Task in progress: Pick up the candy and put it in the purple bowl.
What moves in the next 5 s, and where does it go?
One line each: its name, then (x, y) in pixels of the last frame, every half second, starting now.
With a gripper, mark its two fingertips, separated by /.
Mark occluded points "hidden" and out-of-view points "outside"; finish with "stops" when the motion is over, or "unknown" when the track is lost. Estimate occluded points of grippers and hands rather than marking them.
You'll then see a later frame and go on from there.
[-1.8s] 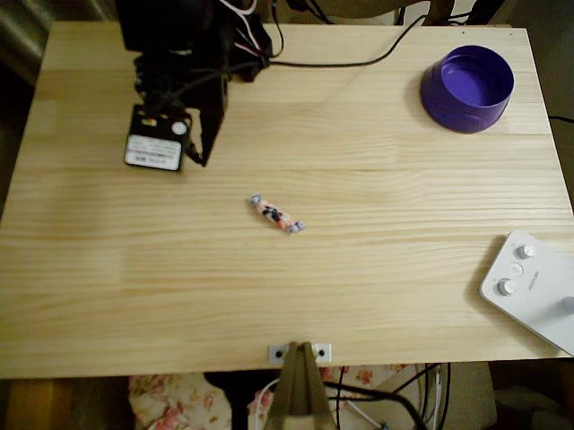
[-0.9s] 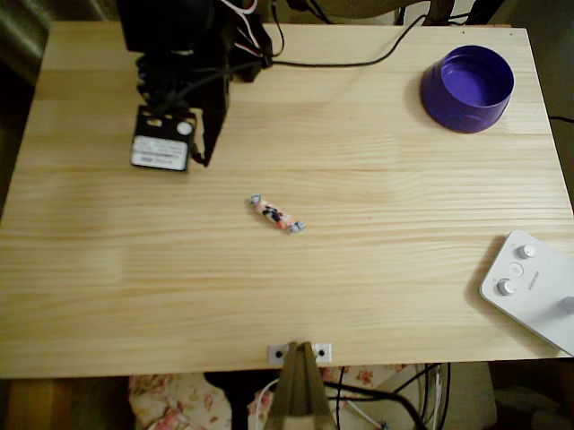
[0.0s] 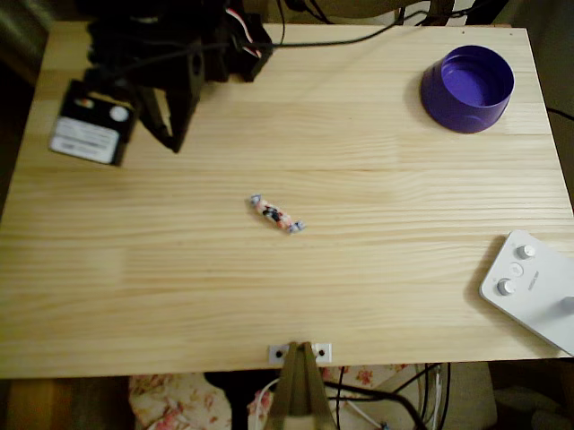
gripper: (176, 152)/(176, 152) (182, 169)/(182, 169) (235, 179)/(235, 179) (273, 176)/(266, 183) (274, 196)/(256, 210) (280, 193)/(261, 206) (293, 203)/(275, 216) (286, 190)/(269, 203) (282, 203)/(265, 215) (275, 211)/(258, 224) (269, 202)/(243, 220)

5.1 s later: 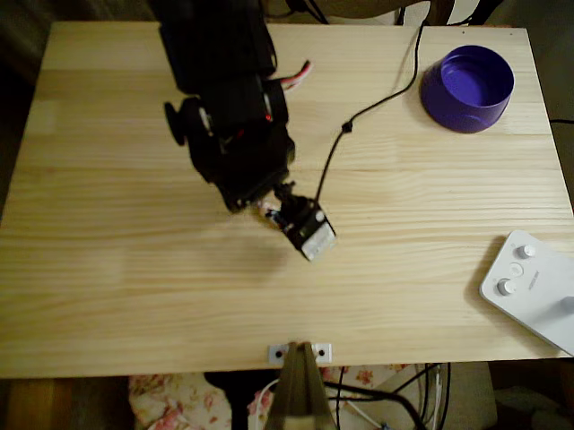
wrapped candy: (276, 216) (277, 216) (281, 219) (281, 217) (282, 214) (282, 211) (286, 183) (291, 148) (340, 68) hidden hidden
gripper: (267, 191)/(240, 209) (276, 189)/(246, 209) (291, 199)/(264, 219) (283, 211)/(256, 230) (283, 211)/(270, 220) (283, 209)/(278, 211) (275, 197)/(271, 200) (284, 161)/(278, 164) (329, 88)/(324, 92) (400, 6)/(398, 11) outside/(451, 5)

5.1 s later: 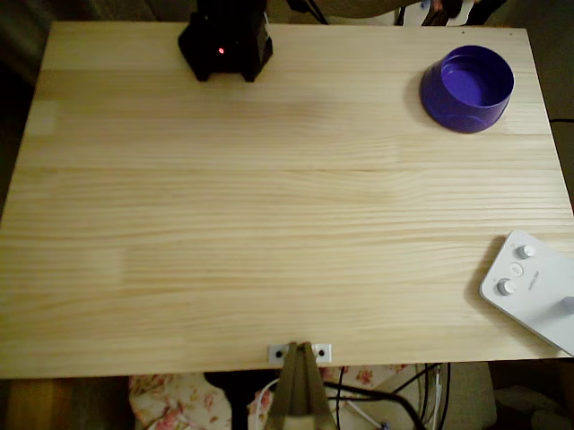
wrapped candy: hidden (493, 23) (514, 20) (485, 59) (468, 85) (467, 81) stops
gripper: (456, 11)/(455, 16) (489, 34)/(489, 39) (518, 25)/(518, 30) (517, 39)/(517, 45) (521, 43)/(520, 61) (502, 60)/(502, 61) (415, 94)/(414, 95) (272, 161)/(271, 161) (209, 180)/(209, 180) (203, 172)/(203, 172) (204, 169)/(204, 169)

